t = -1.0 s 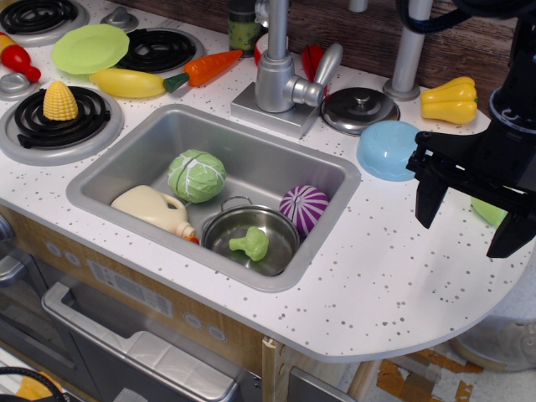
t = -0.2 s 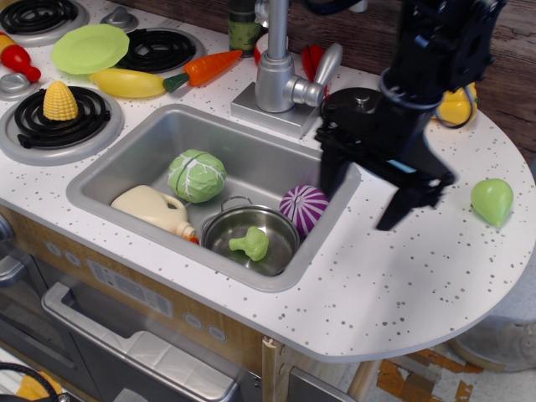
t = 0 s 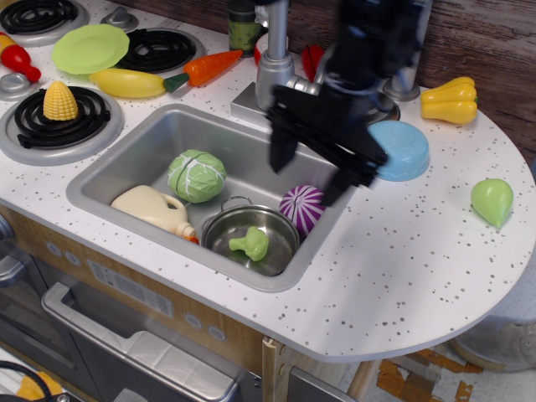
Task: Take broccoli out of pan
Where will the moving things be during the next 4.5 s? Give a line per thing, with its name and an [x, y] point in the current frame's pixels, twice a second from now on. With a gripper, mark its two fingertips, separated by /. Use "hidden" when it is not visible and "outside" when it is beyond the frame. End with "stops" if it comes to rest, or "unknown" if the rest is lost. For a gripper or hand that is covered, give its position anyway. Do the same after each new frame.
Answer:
green toy broccoli: [250, 244] [250, 244] [250, 244] [250, 244] [249, 245] [249, 240] [274, 213] [329, 200] [363, 239] [369, 240]
black robot gripper: [276, 171]/[326, 204] [241, 183]/[283, 212] [240, 207]/[278, 233] [239, 220]/[272, 244] [237, 233]/[267, 256] [236, 238]/[263, 260] [258, 211]/[290, 236] [308, 197]/[347, 226] [342, 233]/[379, 266] [345, 237]/[389, 271]

